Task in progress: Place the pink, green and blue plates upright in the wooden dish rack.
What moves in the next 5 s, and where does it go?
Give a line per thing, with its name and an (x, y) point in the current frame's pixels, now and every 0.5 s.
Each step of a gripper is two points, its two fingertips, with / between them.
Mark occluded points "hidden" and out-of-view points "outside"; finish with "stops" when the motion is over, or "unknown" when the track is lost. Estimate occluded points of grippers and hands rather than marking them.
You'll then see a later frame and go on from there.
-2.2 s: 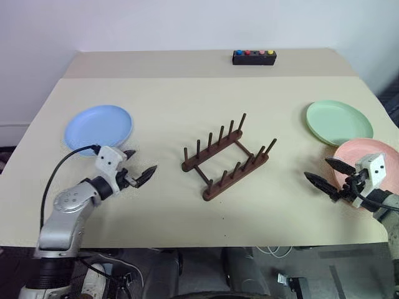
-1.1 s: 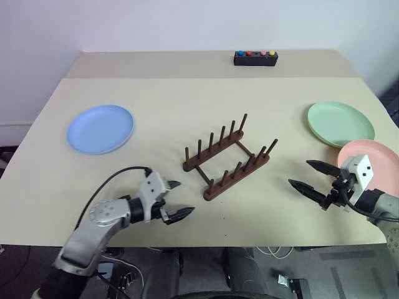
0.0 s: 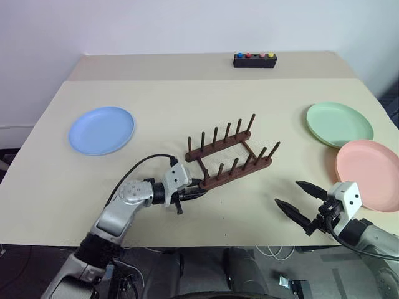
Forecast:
wooden dish rack: (230, 154) (245, 147) (257, 144) (258, 145) (257, 145) (257, 145) (256, 144) (254, 143) (253, 142) (252, 139) (250, 135)
left gripper: (203, 181)/(208, 191) (212, 166)/(215, 177) (221, 160)/(223, 170) (220, 154)/(222, 170) (212, 160)/(214, 173) (220, 175)/(221, 178) (227, 172)/(228, 174) (225, 167)/(226, 169) (224, 164)/(225, 167) (224, 163)/(225, 165) (221, 159)/(222, 162)
right gripper: (275, 199)/(295, 181) (265, 200)/(286, 182) (257, 200)/(278, 181) (258, 198)/(280, 180) (277, 193)/(290, 184) (296, 182)/(299, 180) (294, 169)/(297, 167) (294, 167)/(296, 165) (293, 170)/(295, 168) (279, 166)/(281, 163) (282, 163)/(284, 161)

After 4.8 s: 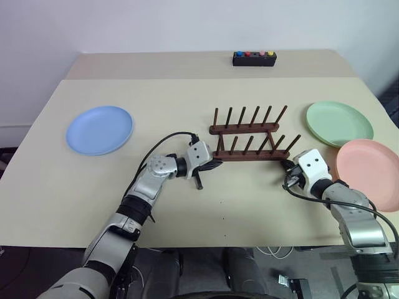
pink plate: (373, 175) (373, 175) (373, 175) (373, 175) (381, 149) (356, 88) (303, 72) (292, 88) (290, 95) (293, 111) (294, 115)
left gripper: (222, 160)/(223, 163) (219, 158)/(220, 161) (218, 161)/(219, 163) (224, 179)/(225, 181) (228, 183)/(228, 186) (227, 183)/(227, 185) (223, 180)/(224, 183) stops
right gripper: (280, 162)/(282, 160) (285, 166)/(287, 163) (324, 176)/(346, 162) (340, 196)/(358, 189) (352, 173)/(356, 170) (335, 120)/(342, 117) (297, 95)/(306, 90) (295, 103)/(305, 99) (299, 104)/(308, 101) (302, 105)/(316, 101) (353, 95)/(370, 91)

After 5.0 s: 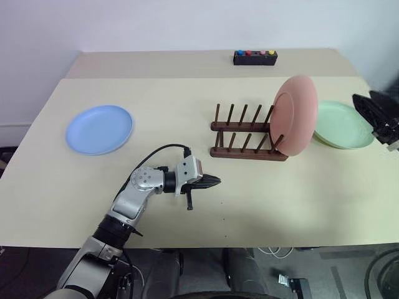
green plate: (340, 125) (340, 125) (355, 120) (391, 85) (319, 3) (257, 73) (261, 90) (262, 100) (261, 113) stops
left gripper: (221, 179)/(221, 182) (223, 178)/(223, 181) (219, 179)/(219, 181) (223, 178)/(224, 180) (225, 175)/(226, 178) (204, 162)/(205, 164) (200, 161)/(201, 163) (201, 161)/(203, 163) (203, 161)/(203, 163) (203, 161)/(203, 163) (164, 125)/(182, 143)
right gripper: (353, 95)/(370, 91) (318, 149)/(335, 137) (331, 146)/(335, 143) (362, 119)/(367, 116) (307, 45)/(327, 41) (252, 96)/(268, 93) (257, 107)/(272, 105) (256, 113)/(277, 109) (256, 113)/(276, 102) (269, 85)/(295, 60) (206, 145)/(211, 116)

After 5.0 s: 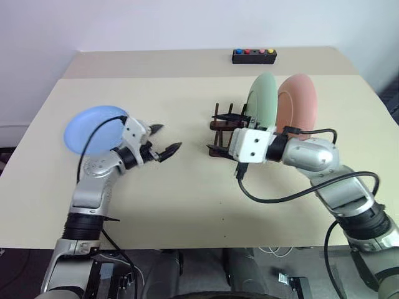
blue plate: (99, 130) (101, 129) (102, 127) (117, 125) (160, 107) (185, 93) (198, 85) (198, 78) (201, 80) (202, 75) (200, 46)
left gripper: (164, 125)/(182, 143) (123, 121)/(138, 132) (91, 125)/(98, 130) (86, 125)/(89, 127) (127, 88)/(130, 90) (149, 68)/(154, 70) (160, 59)/(164, 60) (161, 52)/(165, 53) (160, 47)/(170, 49) (136, 36)/(169, 42) (104, 62)/(137, 66)
right gripper: (206, 145)/(211, 116) (201, 152)/(205, 125) (199, 155)/(203, 129) (196, 156)/(201, 131) (193, 150)/(199, 125) (193, 143)/(198, 118) (191, 142)/(196, 118) (193, 139)/(197, 118) (200, 130)/(198, 122) (198, 120)/(199, 114) (192, 87)/(202, 81)

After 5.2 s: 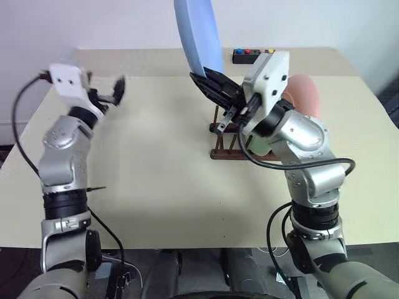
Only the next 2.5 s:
blue plate: (199, 34) (217, 67) (228, 89) (230, 100) (231, 109) (231, 115)
left gripper: (91, 72)/(123, 76) (160, 124)/(180, 141) (175, 135)/(192, 156) (177, 136)/(195, 157) (179, 136)/(197, 157) (181, 136)/(198, 157)
right gripper: (190, 73)/(203, 67) (213, 92)/(229, 88) (224, 101)/(240, 99) (229, 103)/(247, 94) (233, 103)/(256, 84) (256, 103)/(283, 73)

